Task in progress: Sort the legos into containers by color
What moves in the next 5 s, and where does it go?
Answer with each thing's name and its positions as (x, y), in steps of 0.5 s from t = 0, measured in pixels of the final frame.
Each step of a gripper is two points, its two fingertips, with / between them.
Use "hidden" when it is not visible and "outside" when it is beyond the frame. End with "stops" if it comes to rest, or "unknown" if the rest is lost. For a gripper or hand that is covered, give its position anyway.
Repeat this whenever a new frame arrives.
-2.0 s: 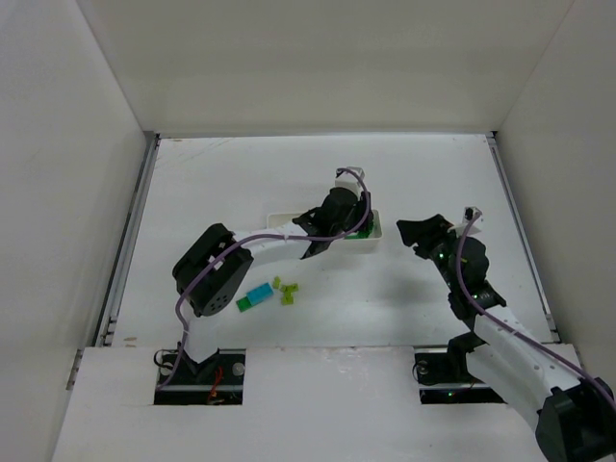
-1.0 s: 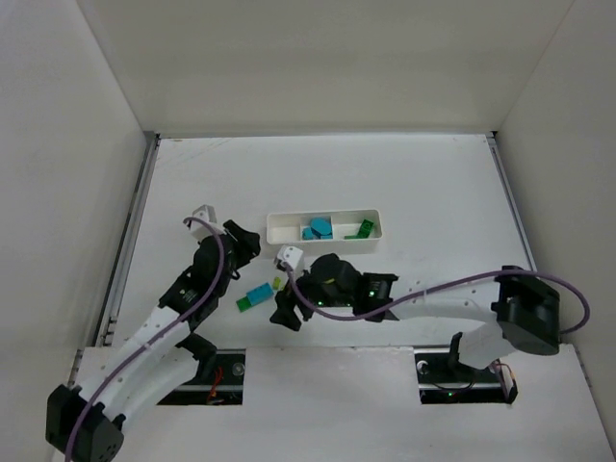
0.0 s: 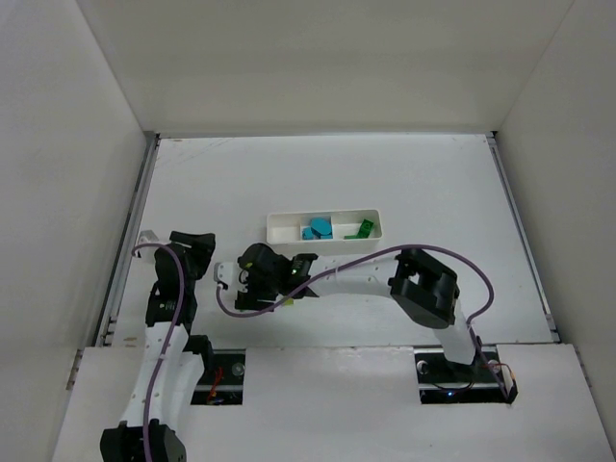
blue lego brick: hidden hidden hidden (276, 273) (303, 252) (309, 242) (312, 241) (312, 241) (310, 242) (309, 242) (319, 237)
dark green lego plate: hidden hidden hidden (261, 269) (290, 241) (299, 229) (301, 227) (302, 226) (299, 228) (298, 229) (294, 227)
robot's left gripper: (204, 250)/(210, 235) (203, 249)/(209, 234) (201, 250)/(207, 234) (219, 229)/(224, 222) (266, 216)/(275, 213) (284, 221)/(294, 220) (288, 221)/(298, 222) (292, 224)/(303, 224) (294, 221)/(302, 220) stops
robot's right gripper: (255, 303)/(256, 277) (253, 304)/(252, 291) (250, 304)/(250, 293) (268, 272)/(272, 262) (298, 245)/(301, 245) (306, 233)/(307, 236) (309, 231)/(310, 235) (310, 231)/(310, 234) (308, 233)/(308, 236) (307, 233)/(307, 237) (318, 230)/(318, 234)

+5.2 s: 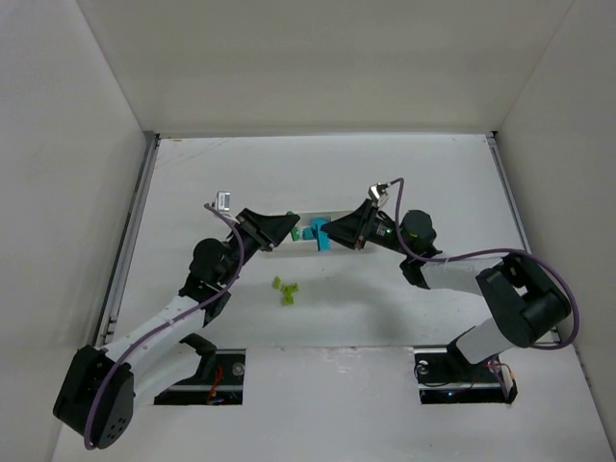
blue lego brick: (322, 236) (315, 212) (310, 219) hidden hidden hidden hidden hidden hidden hidden (314, 225)
dark green lego plate: (293, 226) (283, 231) (280, 235) (281, 237) hidden hidden hidden hidden hidden hidden (353, 223)
robot's left gripper: (292, 216)/(296, 214) (281, 221)/(287, 220) (277, 226)/(284, 225) (279, 227)/(286, 226) (279, 227)/(287, 226) (323, 223)/(333, 224) (358, 210)/(368, 213) (363, 211)/(372, 215) (361, 213)/(371, 219) (355, 209)/(370, 218) (303, 229)/(311, 231)
robot's right gripper: (322, 227)/(322, 231) (312, 204)/(317, 207) (312, 214)/(321, 216) (312, 218)/(322, 218) (305, 220)/(325, 217) (386, 208)/(388, 209) (402, 229)/(406, 231) (402, 223)/(406, 225) (402, 223)/(407, 225) (402, 223)/(406, 225) (371, 232)/(374, 233)

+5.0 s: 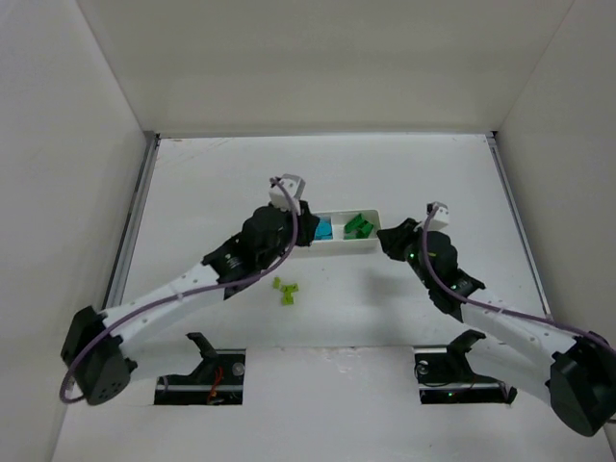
robot's left gripper: (312, 216)/(319, 218) (272, 273)/(283, 274) (275, 275)/(283, 276) (273, 280)/(280, 280) (270, 281)/(276, 282) (268, 258)/(274, 258) (274, 242)/(280, 242) (275, 235)/(280, 234) (278, 232)/(283, 231) (281, 226)/(287, 225) (277, 224)/(288, 223)
robot's right gripper: (378, 231)/(381, 232) (346, 239)/(350, 239) (342, 246)/(346, 245) (340, 248)/(344, 247) (327, 255)/(338, 253) (288, 303)/(304, 293) (280, 306)/(299, 295) (282, 300)/(295, 294) (288, 301)/(297, 297) (300, 293)/(308, 289) (316, 265)/(325, 262)

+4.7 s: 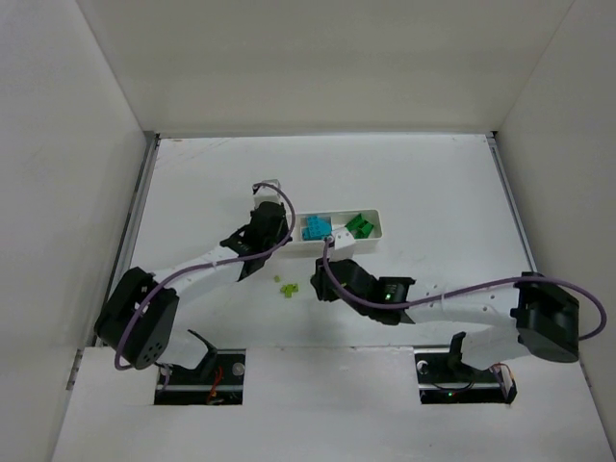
tiny lime lego piece: (277, 278) (277, 278) (277, 278) (277, 278) (277, 278) hidden hidden hidden hidden (291, 241) (291, 241)
robot's left gripper: (280, 225)/(286, 224) (276, 218)/(288, 217) (242, 235)/(253, 232) (252, 272)/(265, 270) (266, 275)/(278, 274) (272, 272)/(282, 272) (275, 273)/(280, 273) (270, 242)/(274, 242) (276, 221)/(283, 221) (271, 213)/(283, 211) (255, 234)/(267, 232)
robot's right gripper: (312, 279)/(321, 276) (312, 252)/(321, 250) (280, 230)/(289, 228) (274, 227)/(289, 223) (305, 232)/(312, 230) (315, 248)/(323, 246) (319, 246)/(328, 244) (320, 252)/(335, 248) (308, 277)/(325, 271) (287, 295)/(306, 286) (281, 294)/(300, 286)

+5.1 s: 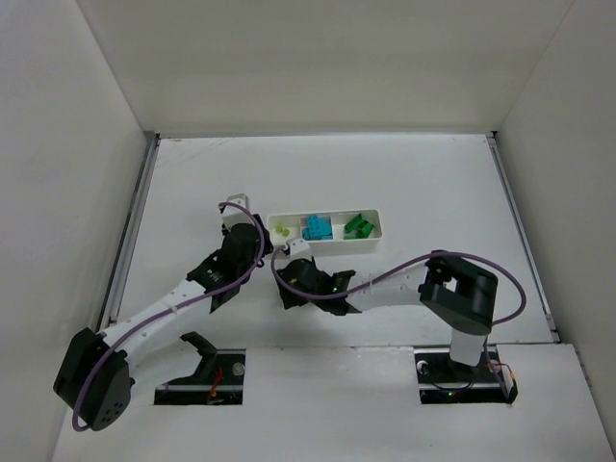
robot's left gripper: (254, 233)/(266, 231) (251, 233)/(263, 231) (251, 234)/(263, 232) (250, 234)/(262, 232) (249, 234)/(261, 231) (248, 234)/(260, 231) (243, 241)/(254, 237) (250, 266)/(264, 263) (261, 277)/(277, 276) (257, 271)/(272, 269) (273, 276)/(289, 276)
robot's right gripper: (282, 293)/(300, 285) (287, 292)/(299, 285) (295, 294)/(304, 288) (291, 298)/(307, 287) (294, 293)/(304, 286) (297, 291)/(305, 286) (284, 238)/(293, 235) (274, 231)/(287, 227) (275, 223)/(290, 218) (277, 224)/(297, 219) (314, 226)/(334, 224)

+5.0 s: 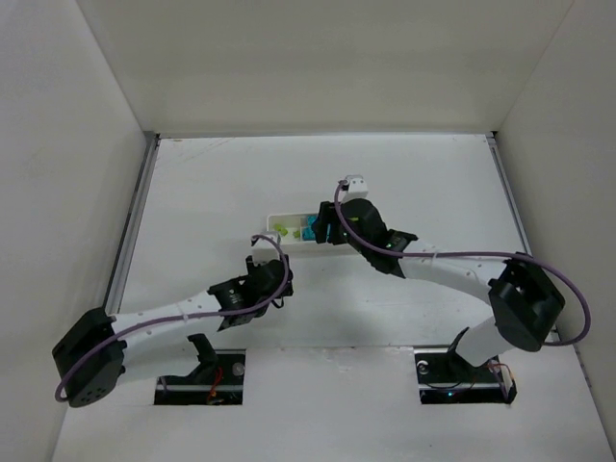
small lime lego piece: hidden hidden hidden hidden hidden (250, 320) (236, 331) (229, 336) stops
small lime lego piece: hidden hidden hidden hidden hidden (278, 290) hidden hidden hidden hidden (289, 238)
robot's left gripper: (272, 276)/(288, 276) (279, 278)/(295, 279) (280, 280)/(294, 281) (283, 281)/(293, 281) (283, 280)/(293, 281) (275, 251)/(282, 250) (274, 258)/(286, 258) (272, 285)/(283, 285) (272, 290)/(278, 290) (281, 229)/(287, 228) (276, 216)/(297, 214)
robot's right gripper: (313, 225)/(333, 222) (321, 227)/(341, 225) (324, 223)/(343, 222) (324, 223)/(343, 222) (326, 222)/(346, 220) (336, 218)/(356, 218) (340, 223)/(359, 222) (338, 226)/(357, 226) (338, 226)/(357, 226) (339, 226)/(358, 225) (339, 233)/(345, 232)

